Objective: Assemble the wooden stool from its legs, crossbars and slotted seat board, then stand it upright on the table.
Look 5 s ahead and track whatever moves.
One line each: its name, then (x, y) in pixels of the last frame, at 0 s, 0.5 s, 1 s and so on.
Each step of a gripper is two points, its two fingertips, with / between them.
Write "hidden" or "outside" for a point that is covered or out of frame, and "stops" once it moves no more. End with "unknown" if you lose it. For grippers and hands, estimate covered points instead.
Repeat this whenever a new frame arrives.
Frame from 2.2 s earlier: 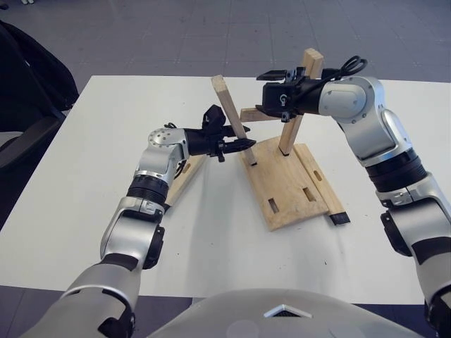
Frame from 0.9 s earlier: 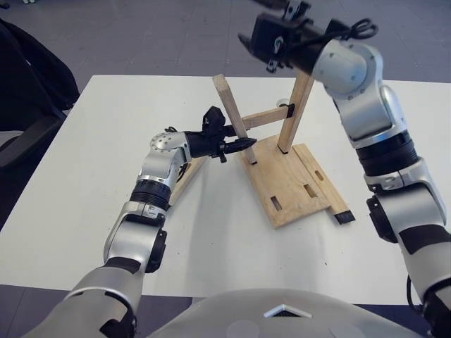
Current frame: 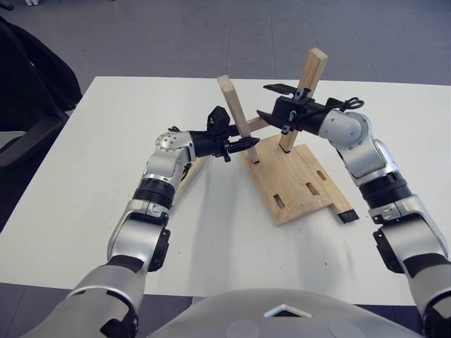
slotted wooden seat board: (285, 178) (282, 180) (274, 186) (273, 186) (270, 188) (277, 183) (280, 180) (280, 181) (274, 181) (265, 182) (261, 182)
wooden stool leg: (240, 120) (234, 120) (223, 125) (221, 123) (225, 123) (233, 120) (238, 117) (238, 117) (236, 114) (233, 110) (231, 108)
wooden stool leg: (303, 101) (302, 101) (296, 106) (295, 105) (297, 112) (303, 107) (307, 104) (307, 104) (306, 106) (304, 110) (304, 112)
short wooden crossbar with black ends: (270, 118) (267, 119) (260, 125) (259, 124) (261, 128) (268, 124) (272, 121) (272, 121) (271, 121) (267, 121) (266, 120)
wooden stool leg: (325, 182) (326, 181) (325, 181) (327, 181) (326, 181) (326, 181) (326, 181) (332, 180) (340, 180) stops
left gripper: (260, 139)/(252, 127) (256, 141)/(248, 128) (246, 147)/(238, 133) (245, 146)/(237, 132) (245, 150)/(239, 134) (250, 160)/(242, 142) (250, 169)/(240, 151) (237, 169)/(223, 157) (231, 125)/(215, 119) (251, 36)/(232, 34) (251, 0)/(231, 0)
right gripper: (256, 111)/(263, 87) (290, 90)/(303, 70) (338, 87)/(351, 79) (296, 107)/(302, 98) (298, 118)/(303, 109) (305, 127)/(312, 121) (308, 149)/(315, 145) (306, 178)/(313, 174) (307, 142)/(314, 139) (304, 41)/(316, 40) (309, 0)/(324, 0)

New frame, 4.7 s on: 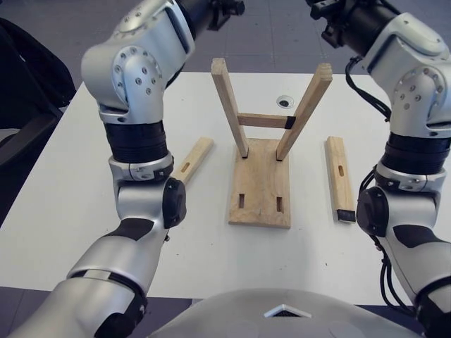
slotted wooden seat board: (261, 182) (261, 182) (261, 182) (262, 184) (259, 185) (257, 185) (257, 185) (257, 184) (257, 184) (259, 177) (261, 167)
wooden stool leg: (231, 108) (231, 108) (231, 108) (233, 110) (234, 108) (235, 107) (234, 107) (233, 107) (234, 108) (232, 103) (229, 96)
wooden stool leg: (304, 112) (304, 112) (304, 112) (306, 114) (307, 116) (308, 118) (307, 117) (306, 116) (306, 118) (303, 109) (298, 96)
short wooden crossbar with black ends: (266, 120) (266, 120) (266, 120) (268, 123) (268, 123) (268, 123) (268, 122) (267, 122) (267, 123) (265, 116) (263, 105)
left gripper: (259, 0)/(238, 0) (246, 0)/(227, 0) outside (228, 8)/(209, 14) (182, 16)/(162, 20) (153, 21)/(132, 22) (191, 9)/(170, 10) (218, 35)/(198, 34) (208, 181)/(199, 176) (230, 183)/(222, 177) (203, 161)/(193, 158)
right gripper: (303, 0)/(316, 0) (314, 0)/(328, 0) outside (309, 9)/(323, 11) (347, 4)/(363, 5) (374, 0)/(392, 0) (361, 0)/(377, 0) (343, 32)/(356, 32) (308, 168)/(315, 164) (290, 178)/(297, 174) (298, 154)/(306, 151)

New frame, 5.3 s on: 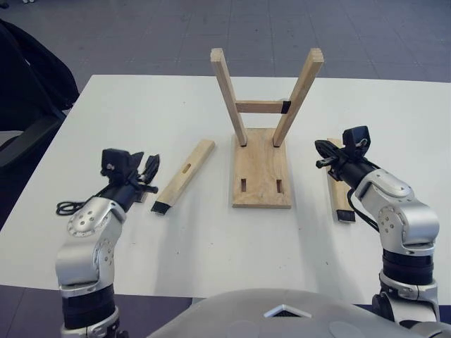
short wooden crossbar with black ends: (144, 179) (146, 179) (167, 155) (214, 101) (231, 101) (245, 101) (242, 101) (313, 127) (361, 137) (367, 147) (361, 154)
left gripper: (159, 154)/(144, 152) (147, 186)/(134, 184) (167, 171)/(155, 166) (210, 126)/(195, 116) (224, 128)/(210, 116) (235, 129)/(222, 116) (235, 132)/(221, 116) (219, 168)/(205, 151) (214, 155)/(196, 140) stops
right gripper: (315, 142)/(322, 140) (308, 142)/(316, 140) (296, 135)/(305, 133) (270, 122)/(282, 120) (257, 96)/(269, 95) (247, 75)/(259, 75) (251, 74)/(264, 74) (321, 108)/(333, 106) (369, 123)/(381, 121) (373, 133)/(384, 131) (366, 138)/(376, 133)

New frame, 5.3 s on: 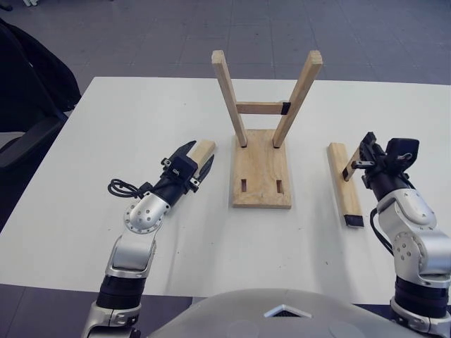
wooden stool leg: (345, 184) (334, 186) (332, 186) (332, 186) (332, 186) (333, 187) (333, 186) (336, 185) (338, 184) (379, 92) (329, 6)
short wooden crossbar with black ends: (357, 158) (344, 159) (342, 158) (342, 158) (342, 158) (343, 160) (342, 160) (345, 158) (348, 157) (420, 61) hidden
left gripper: (214, 154)/(197, 141) (214, 154)/(197, 141) (214, 154)/(196, 141) (214, 154)/(196, 141) (215, 155)/(197, 143) (215, 157)/(197, 145) (213, 159)/(196, 146) (213, 160)/(195, 147) (212, 161)/(195, 148) (206, 141)/(187, 132) (220, 30)/(204, 40)
right gripper: (362, 141)/(372, 135) (343, 145)/(355, 141) (346, 102)/(369, 100) (342, 80)/(365, 83) (344, 53)/(370, 56) (337, 95)/(359, 98) (367, 112)/(394, 113) (354, 149)/(379, 149) (341, 187)/(363, 185) (366, 123)/(390, 127) (321, 37)/(343, 40)

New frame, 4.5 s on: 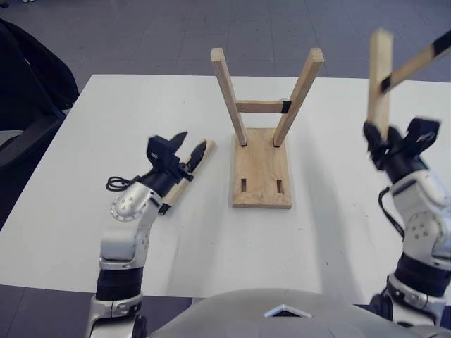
wooden stool leg: (379, 92) (329, 6) (254, 44) (249, 54) (243, 62) (227, 75) (216, 85) (219, 90) (219, 93) (219, 119) (219, 146)
short wooden crossbar with black ends: (420, 61) hidden (292, 0) (297, 4) (299, 10) (294, 29) (289, 43) (285, 48) (274, 53) (269, 99) (264, 144)
left gripper: (206, 141)/(187, 132) (220, 30)/(204, 40) (248, 58)/(233, 62) (251, 83)/(236, 85) (254, 109)/(240, 108) (252, 101)/(238, 101) (253, 107)/(238, 105) (251, 107)/(237, 105) (244, 103)/(231, 101) (241, 135)/(230, 126) (238, 166)/(228, 151)
right gripper: (366, 123)/(390, 127) (321, 37)/(343, 40) (275, 101)/(292, 87) (269, 116)/(285, 99) (264, 129)/(280, 109) (259, 144)/(273, 125) (257, 156)/(270, 135) (257, 158)/(270, 137) (257, 168)/(270, 144) (266, 182)/(276, 161) (274, 195)/(282, 179)

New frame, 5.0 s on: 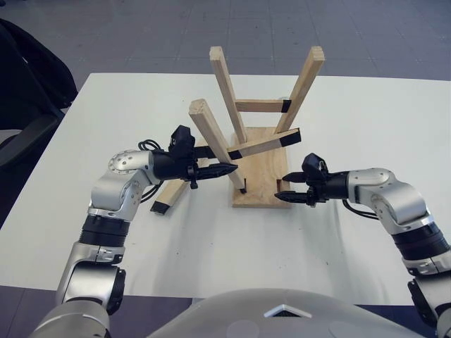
slotted wooden seat board: (261, 168) (261, 167) (263, 165) (265, 165) (265, 165) (265, 165) (269, 155) (268, 151) (266, 150) (265, 150) (260, 148)
wooden stool leg: (230, 97) (230, 97) (231, 97) (231, 97) (231, 97) (231, 97) (248, 83) (254, 76) (253, 74) (250, 74) (237, 77)
wooden stool leg: (298, 97) (298, 97) (297, 95) (297, 94) (297, 94) (297, 94) (311, 89) (316, 88) (315, 89) (312, 87) (298, 81)
short wooden crossbar with black ends: (263, 106) (262, 106) (263, 105) (263, 104) (263, 104) (263, 104) (277, 94) (282, 90) (281, 89) (279, 89) (265, 87)
wooden stool leg: (219, 146) (224, 154) (233, 159) (238, 160) (238, 160) (238, 160) (235, 139) (228, 128) (221, 125) stops
short wooden crossbar with black ends: (264, 144) (269, 157) (277, 163) (282, 163) (282, 163) (282, 163) (276, 148) (267, 141) (259, 139) (259, 139) (259, 136)
left gripper: (238, 166)/(228, 151) (241, 174)/(233, 155) (249, 178)/(240, 158) (254, 179)/(243, 159) (254, 187)/(239, 156) (252, 208)/(238, 174) (237, 169)/(212, 140) (242, 99)/(211, 86) (254, 21)/(220, 26) (244, 7)/(209, 6) (240, 40)/(207, 39)
right gripper: (274, 195)/(282, 179) (274, 199)/(281, 181) (276, 198)/(283, 180) (277, 196)/(285, 179) (276, 196)/(285, 179) (288, 199)/(298, 183) (283, 192)/(294, 178) (276, 190)/(288, 177) (271, 192)/(282, 178) stops

